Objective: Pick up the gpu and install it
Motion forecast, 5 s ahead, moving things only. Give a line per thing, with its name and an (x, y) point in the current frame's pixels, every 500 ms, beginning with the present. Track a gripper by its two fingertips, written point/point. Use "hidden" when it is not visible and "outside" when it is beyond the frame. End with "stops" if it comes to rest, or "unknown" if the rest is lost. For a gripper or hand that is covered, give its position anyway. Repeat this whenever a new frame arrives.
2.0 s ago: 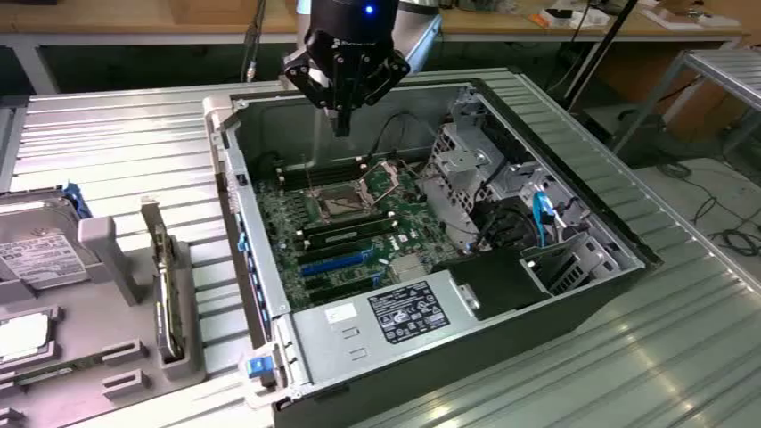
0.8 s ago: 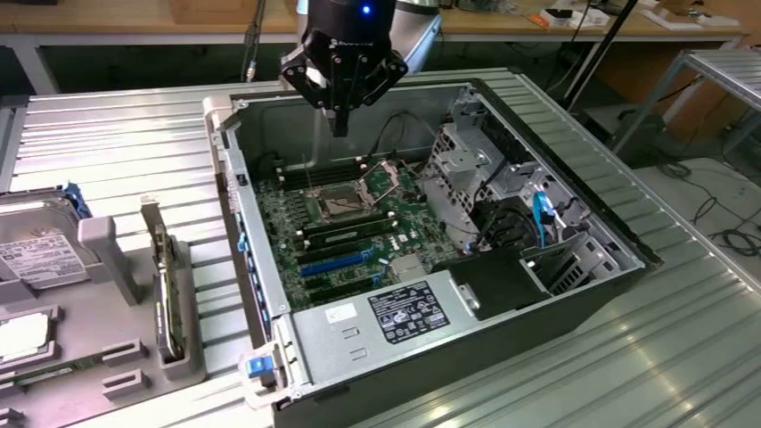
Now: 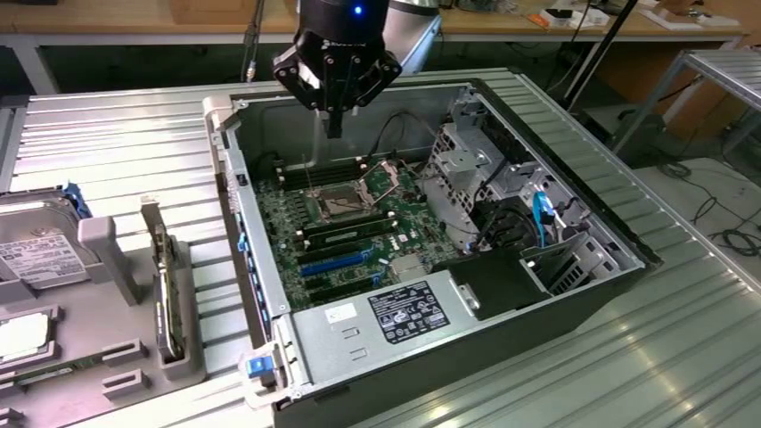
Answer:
gripper: (332, 131)/(331, 132) (328, 132)/(328, 132) (323, 133)/(322, 133) (315, 135)/(315, 135) (310, 136)/(310, 136) (304, 136)/(303, 136) (294, 138)/(294, 138) (281, 139)/(281, 139) (265, 142)/(265, 142) (251, 144)/(251, 144) (237, 146)/(236, 146)

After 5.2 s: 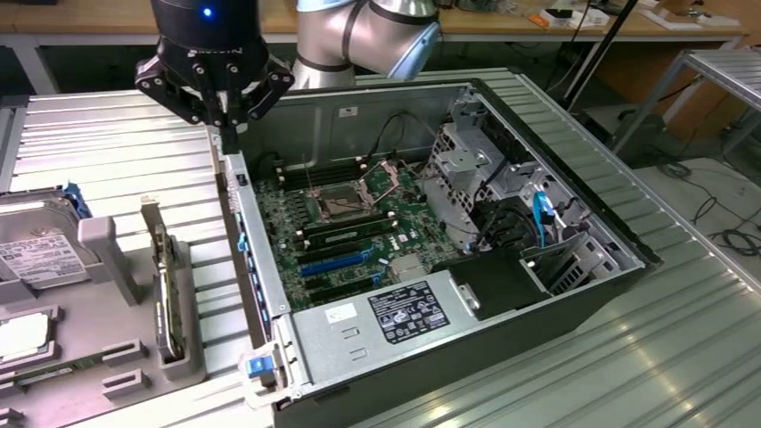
gripper: (231, 147)/(231, 147) (214, 149)/(213, 149) (195, 152)/(194, 152) (179, 158)/(179, 158) (160, 165)/(159, 165) (128, 174)/(128, 174) (89, 183)/(89, 183) stops

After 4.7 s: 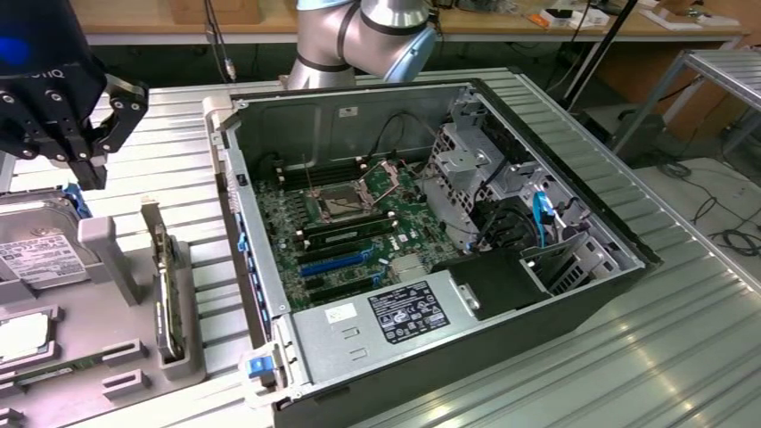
gripper: (95, 182)/(94, 182) (108, 181)/(81, 183) (123, 178)/(71, 183) (123, 178)/(71, 183) (124, 181)/(73, 187) (126, 185)/(76, 191) (129, 192)/(79, 197) (131, 198)/(83, 203) (135, 205)/(87, 211) (144, 224)/(97, 230) (162, 257)/(116, 264)

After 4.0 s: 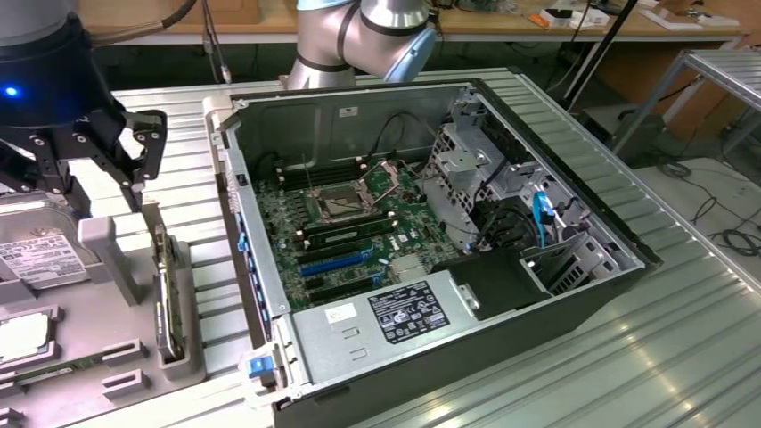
graphics card: (167, 294) (167, 294) (167, 294) (167, 294) (167, 294) (167, 294) (167, 294) (167, 294) (167, 294) (156, 277) (146, 260)
gripper: (135, 205)/(87, 211) (144, 224)/(97, 230) (162, 257)/(116, 264) (187, 272)/(145, 279) (182, 291)/(141, 298) (182, 302)/(143, 311) (178, 304)/(154, 309) (175, 305)/(157, 308) (175, 304)/(157, 308) (168, 291)/(149, 294) (155, 264)/(135, 268)

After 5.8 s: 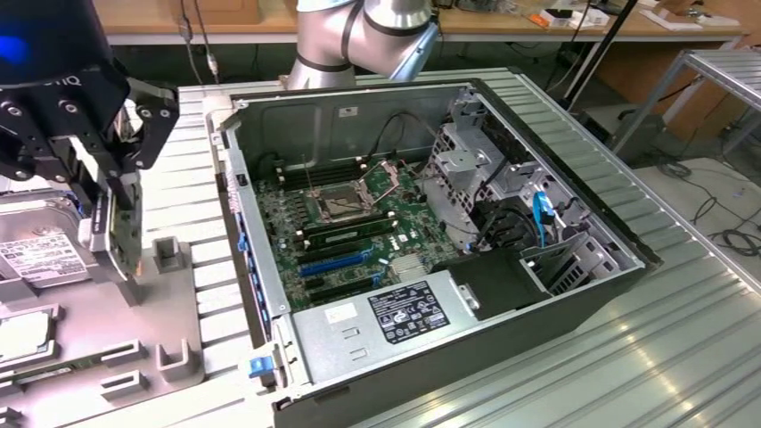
graphics card: (121, 207) (182, 186) (245, 168) (310, 153) (374, 136) (414, 126) stops
gripper: (124, 201)/(98, 204) (184, 183)/(161, 185) (255, 162)/(235, 164) (328, 144)/(311, 146) (387, 131)/(372, 132) (433, 121)/(419, 122) stops

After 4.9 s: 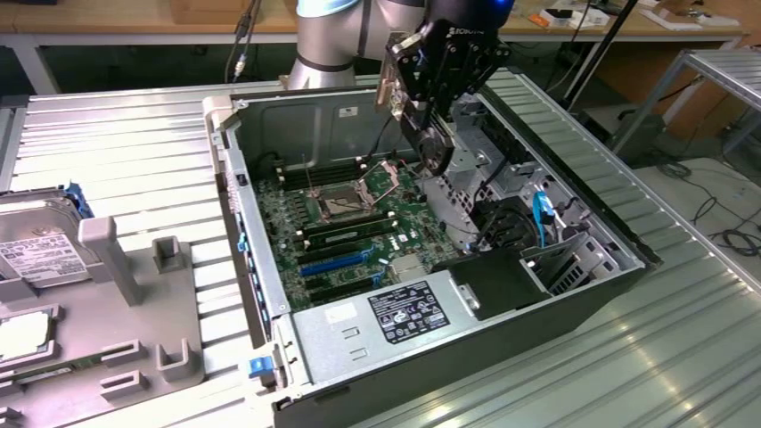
graphics card: (417, 122) (415, 122) (413, 121) (410, 120) (407, 120) (405, 120) (402, 120) (400, 120) (398, 121) stops

